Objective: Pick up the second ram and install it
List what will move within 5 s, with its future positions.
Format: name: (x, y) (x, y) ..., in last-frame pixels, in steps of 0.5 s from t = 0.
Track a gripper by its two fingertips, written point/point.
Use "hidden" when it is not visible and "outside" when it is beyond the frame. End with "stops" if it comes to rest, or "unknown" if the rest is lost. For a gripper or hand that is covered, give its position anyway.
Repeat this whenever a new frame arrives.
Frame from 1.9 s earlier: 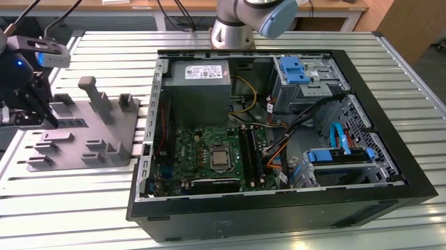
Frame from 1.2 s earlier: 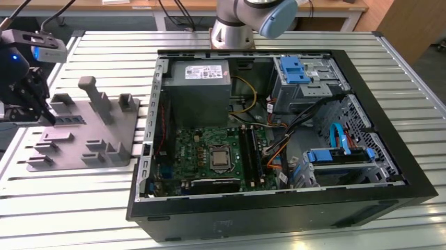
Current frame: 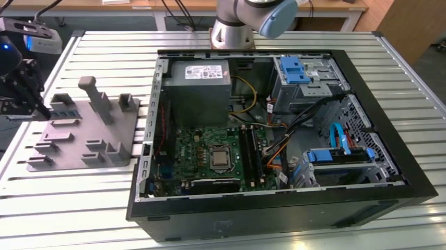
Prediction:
blue RAM stick: (44, 116) (42, 113) (40, 111) (38, 108) (35, 106) (33, 103) (30, 101) (28, 98) (26, 96) (23, 93) (21, 90)
gripper: (50, 122)/(49, 123) (48, 120)/(47, 121) (45, 117)/(45, 119) (43, 115)/(42, 117) (41, 113)/(40, 115) (39, 111)/(38, 112) (37, 108)/(36, 110) (35, 106)/(34, 108) (32, 104)/(32, 105) (30, 101)/(29, 103) (27, 98)/(26, 100)

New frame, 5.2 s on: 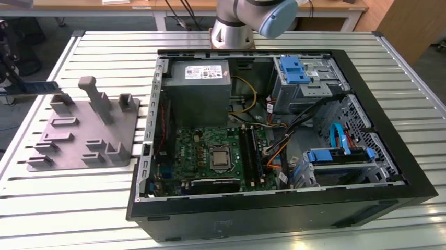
blue RAM stick: (19, 89) (17, 86) (15, 83) (13, 79) (11, 76) (9, 72) (8, 69) (7, 66) (6, 62) (6, 58) (5, 55)
gripper: (26, 97)/(25, 99) (24, 94)/(23, 96) (21, 92)/(20, 93) (18, 89)/(17, 90) (15, 86)/(14, 87) (13, 83)/(11, 84) (10, 80)/(9, 82) (7, 77)/(6, 79) (4, 74)/(3, 75) (1, 70)/outside outside

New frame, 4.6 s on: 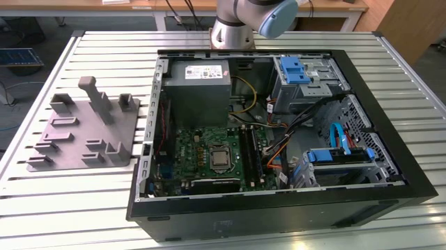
blue RAM stick: (6, 58) (5, 54) (5, 50) (4, 45) (4, 41) (3, 36) (3, 32) (3, 27) (2, 23) (2, 18) (2, 15)
gripper: (0, 70)/outside outside outside outside outside outside outside outside outside outside outside

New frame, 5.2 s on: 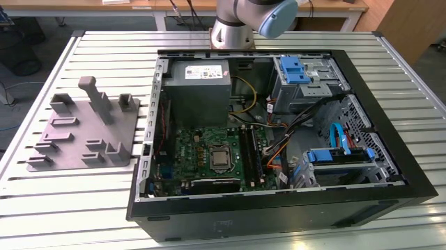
blue RAM stick: (2, 13) (3, 13) (5, 14) (8, 16) (20, 18) (36, 20) (55, 22) (70, 26) (84, 31) (99, 36) (114, 40)
gripper: outside outside outside (8, 31)/(7, 32) (27, 32)/(26, 34) (46, 33)/(45, 35) (64, 35)/(63, 36) (81, 36)/(80, 37) (97, 41)/(96, 43) (109, 46)/(109, 48) (120, 51)/(120, 53)

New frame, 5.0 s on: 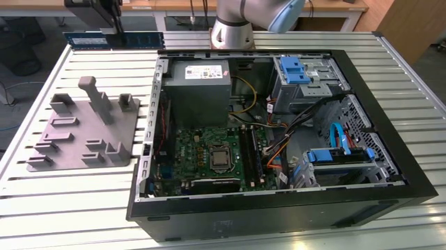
blue RAM stick: (114, 40) (122, 46) (130, 51) (138, 57) (148, 61) (158, 66) (167, 70) (174, 75) (183, 79) (192, 83) (200, 89)
gripper: (120, 51)/(120, 53) (129, 56)/(129, 58) (136, 61)/(136, 62) (144, 65)/(143, 67) (153, 69)/(152, 71) (162, 73)/(162, 75) (170, 77)/(170, 79) (175, 81)/(175, 83) (183, 85)/(183, 87) (196, 89)/(196, 90) (205, 94)/(205, 95)

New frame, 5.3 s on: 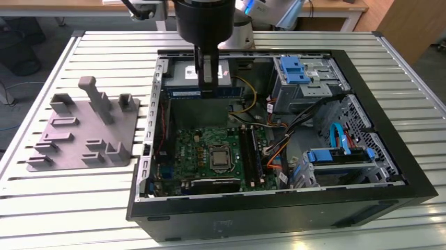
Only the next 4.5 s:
blue RAM stick: (205, 92) (212, 100) (219, 106) (226, 110) (230, 117) (232, 123) (233, 127) stops
gripper: (208, 99)/(208, 100) (213, 106)/(213, 108) (221, 111)/(221, 112) (229, 115)/(229, 117) (234, 120)/(234, 121) (235, 127)/(235, 129) (235, 131)/(235, 133) stops

